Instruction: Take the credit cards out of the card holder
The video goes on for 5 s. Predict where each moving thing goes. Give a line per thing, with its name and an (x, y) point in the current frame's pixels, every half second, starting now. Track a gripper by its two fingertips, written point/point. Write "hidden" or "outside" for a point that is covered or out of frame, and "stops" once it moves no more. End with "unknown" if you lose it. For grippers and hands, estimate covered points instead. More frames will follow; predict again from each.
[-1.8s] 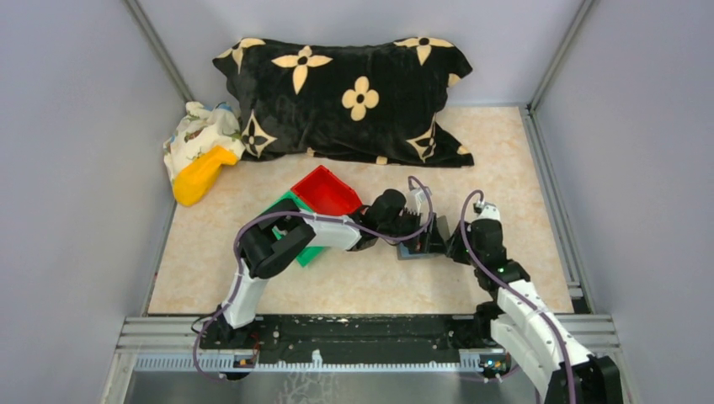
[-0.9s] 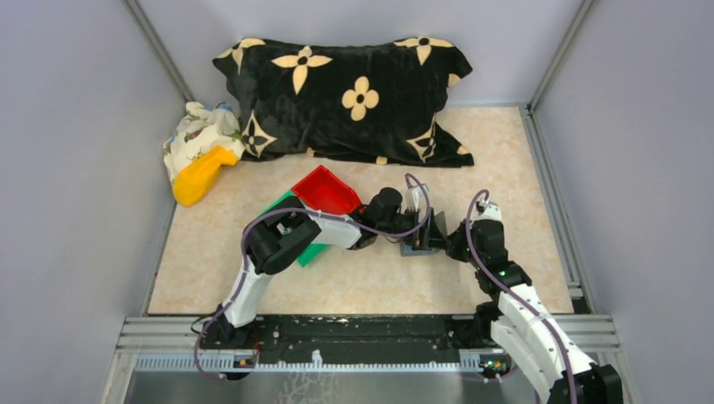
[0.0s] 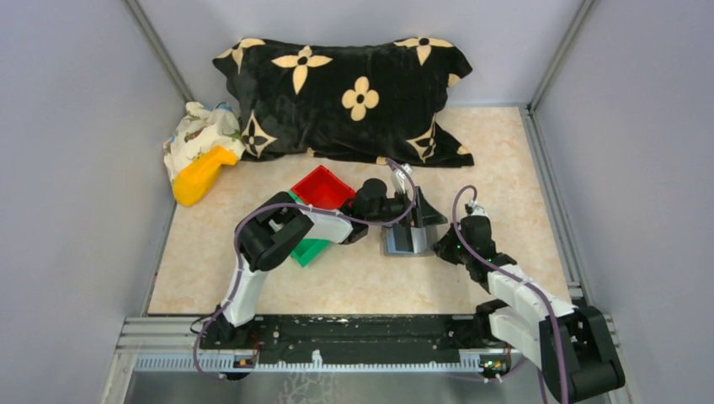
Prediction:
robot's left gripper: (432, 218)/(446, 219) (422, 225)/(437, 225) (420, 230)/(434, 229) (422, 228)/(435, 228) (423, 228)/(435, 228) (423, 228)/(436, 227) (421, 229)/(434, 227) (417, 225)/(432, 226) (410, 226)/(425, 228) (398, 242)/(414, 242) (398, 242)/(413, 243)
robot's right gripper: (433, 247)/(433, 247) (432, 248)/(432, 248) (431, 247)/(432, 247) (430, 245)/(431, 245) (425, 240)/(432, 242) (410, 249)/(415, 250) (409, 250)/(416, 252) (406, 248)/(415, 250) (405, 247)/(413, 249) (404, 247)/(412, 249) (401, 245)/(408, 246)

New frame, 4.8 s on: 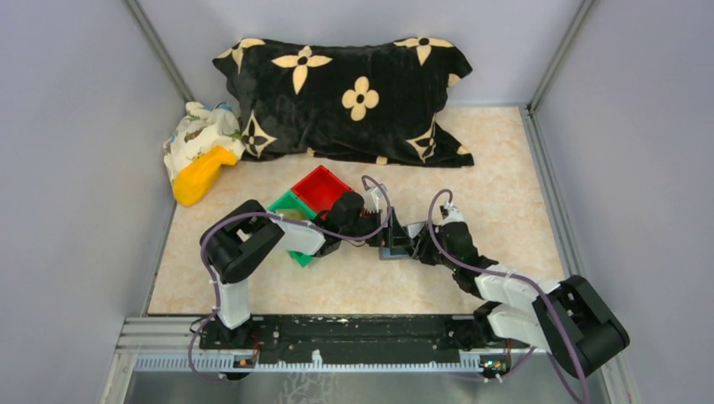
robot's left gripper: (398, 242)/(413, 242) (398, 242)/(413, 243) (397, 243)/(413, 244) (392, 242)/(409, 243) (380, 240)/(400, 243) (381, 239)/(401, 242) (386, 239)/(404, 242) (386, 239)/(404, 242) (386, 238)/(404, 241) (395, 231)/(398, 235) (386, 218)/(387, 228)

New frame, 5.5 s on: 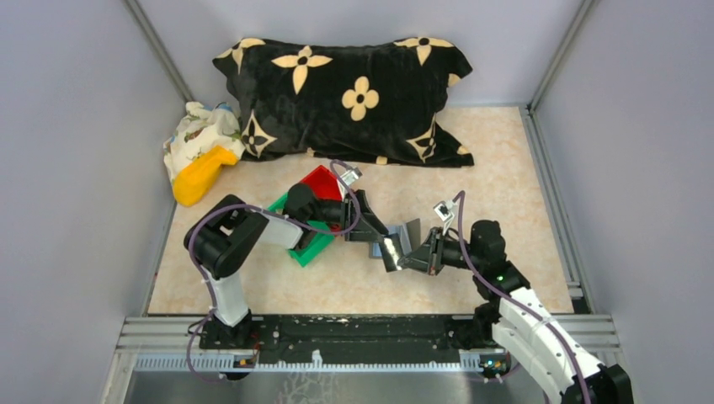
black credit card: (392, 252) (390, 254) (394, 250) (400, 227) (404, 212) (402, 211) (399, 209) (395, 205) (393, 184) (347, 187) (317, 190)
robot's left gripper: (388, 232)/(384, 239) (386, 244)/(386, 245) (389, 241)/(389, 241) (393, 219)/(393, 219) (394, 205)/(394, 205) (393, 206)/(393, 206) (389, 213)/(389, 213) (386, 222)/(386, 222) (378, 225)/(376, 227) (345, 193)/(353, 212) (287, 195)/(313, 196)
robot's right gripper: (398, 260)/(398, 260) (397, 262)/(397, 262) (396, 256)/(398, 254) (404, 238)/(407, 236) (407, 227)/(409, 225) (407, 224)/(407, 224) (409, 218)/(409, 218) (408, 210)/(408, 210) (406, 188)/(406, 188) (364, 180)/(364, 180) (311, 190)/(311, 190)

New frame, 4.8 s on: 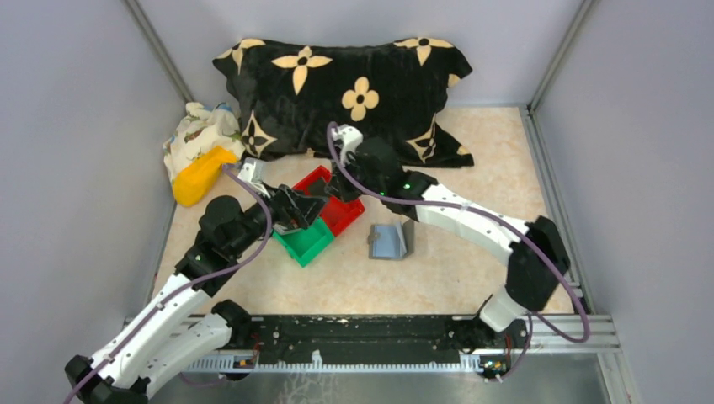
robot's left gripper: (303, 191)/(325, 196) (260, 198)/(287, 193) (259, 200)/(286, 194) (260, 202)/(288, 196) (262, 203)/(289, 197) (260, 203)/(288, 197) (261, 204)/(289, 199) (267, 203)/(295, 199) stops
robot's right gripper: (325, 188)/(325, 188) (301, 205)/(301, 205) (298, 207)/(298, 207) (299, 209)/(299, 209) (296, 211)/(296, 211) (291, 210)/(291, 210) (284, 219)/(291, 210) (285, 221)/(291, 213) (285, 219)/(288, 215) (282, 223)/(285, 221) (279, 226)/(286, 219)

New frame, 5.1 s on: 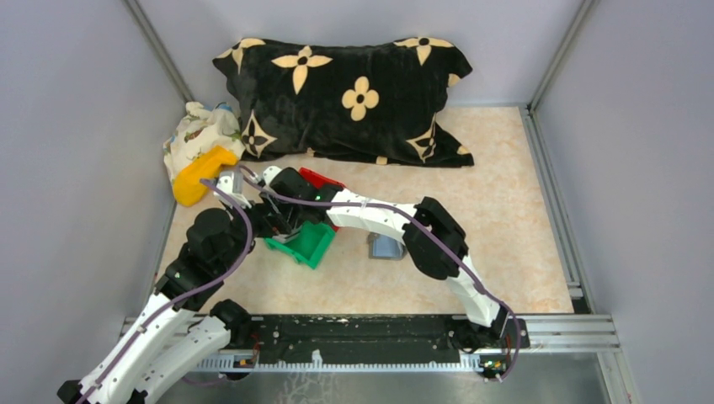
robot's left gripper: (272, 204)/(299, 201) (288, 203)/(312, 205) (329, 197)/(349, 203) (353, 211)/(375, 217) (338, 214)/(359, 215) (363, 227)/(381, 228) (380, 227)/(396, 225) (383, 228)/(398, 224) (377, 238)/(392, 234) (375, 236)/(389, 230) (373, 236)/(386, 229)
robot's right gripper: (279, 227)/(287, 219) (291, 219)/(300, 210) (357, 212)/(359, 211) (381, 236)/(381, 236) (391, 239)/(391, 239) (399, 247)/(399, 247) (393, 249)/(393, 249) (390, 251)/(390, 251) (389, 251)/(389, 251) (383, 252)/(393, 249) (392, 251)/(403, 247)

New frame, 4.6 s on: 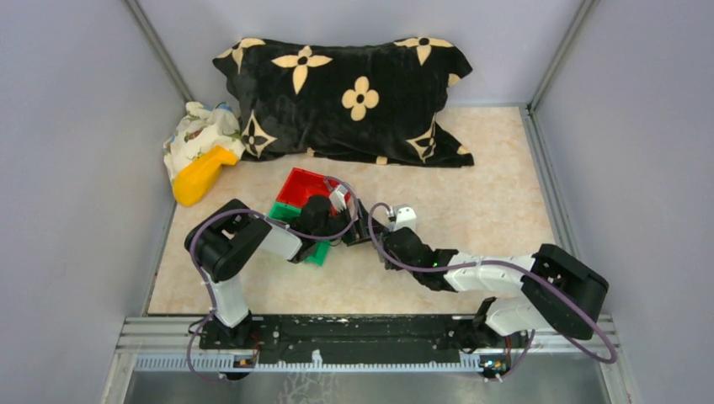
robot's left gripper: (374, 236)/(387, 230) (373, 236)/(386, 229) (373, 236)/(386, 230) (373, 237)/(385, 230) (371, 236)/(384, 230) (370, 230)/(383, 224) (371, 224)/(384, 219) (373, 217)/(385, 213) (382, 225)/(396, 220) (395, 228)/(408, 222) (403, 235)/(415, 228)
robot's right gripper: (384, 252)/(395, 249) (391, 250)/(402, 247) (385, 252)/(402, 246) (379, 254)/(397, 247) (381, 248)/(387, 246) (381, 247)/(381, 247) (390, 244)/(390, 244) (395, 242)/(395, 242) (400, 249)/(400, 249) stops

